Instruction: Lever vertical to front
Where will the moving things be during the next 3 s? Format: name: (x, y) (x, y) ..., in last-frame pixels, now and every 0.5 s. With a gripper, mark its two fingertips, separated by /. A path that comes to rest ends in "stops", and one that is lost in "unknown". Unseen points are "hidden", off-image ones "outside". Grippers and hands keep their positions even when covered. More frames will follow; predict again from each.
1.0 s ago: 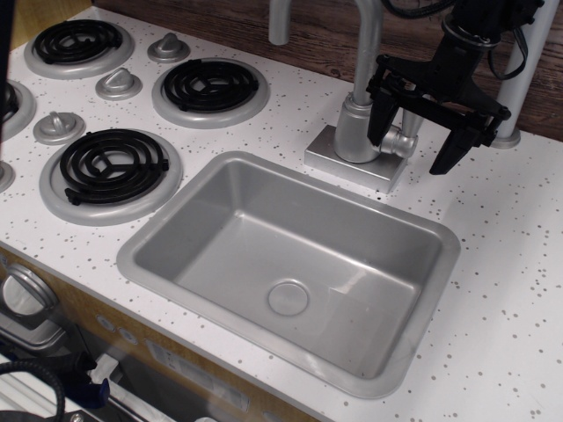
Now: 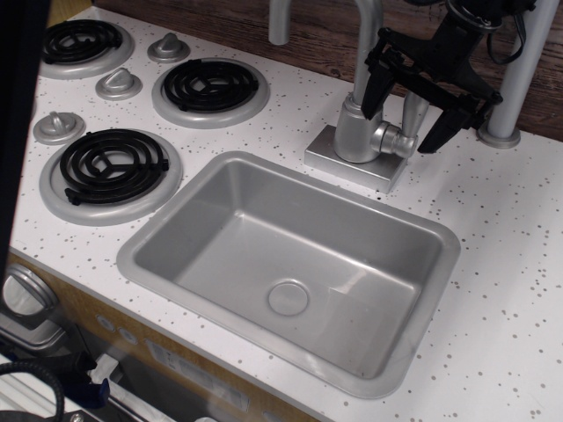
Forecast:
silver faucet lever: (412, 120) (412, 120) (412, 120) (412, 121) (411, 122) (402, 137) (398, 148)
black robot gripper: (367, 118)/(422, 151) (376, 105)/(429, 139) (383, 92)/(435, 127) (392, 87)/(436, 115) (402, 98)/(428, 112) (385, 130)/(414, 140) (378, 153)/(408, 160)

